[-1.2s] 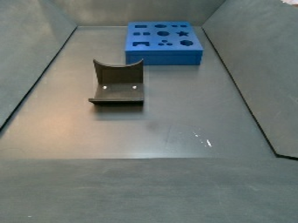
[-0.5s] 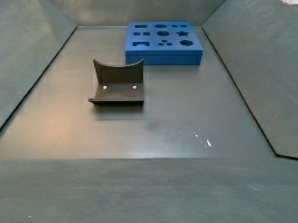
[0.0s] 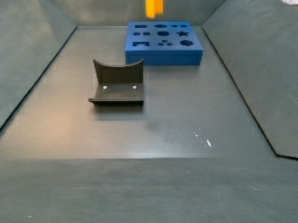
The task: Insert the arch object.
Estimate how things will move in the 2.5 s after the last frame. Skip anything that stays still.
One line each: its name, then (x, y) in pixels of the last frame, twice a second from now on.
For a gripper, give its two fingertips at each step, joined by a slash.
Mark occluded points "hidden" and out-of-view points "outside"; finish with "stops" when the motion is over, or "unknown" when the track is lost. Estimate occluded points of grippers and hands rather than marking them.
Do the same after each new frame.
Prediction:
orange arch block: (154, 7) (151, 8) (148, 10) (146, 14) (144, 19) (143, 24)
robot gripper: outside outside (148, 2)/(147, 0) (147, 7)/(146, 4) (145, 13)/(144, 11) (143, 20)/(143, 17)

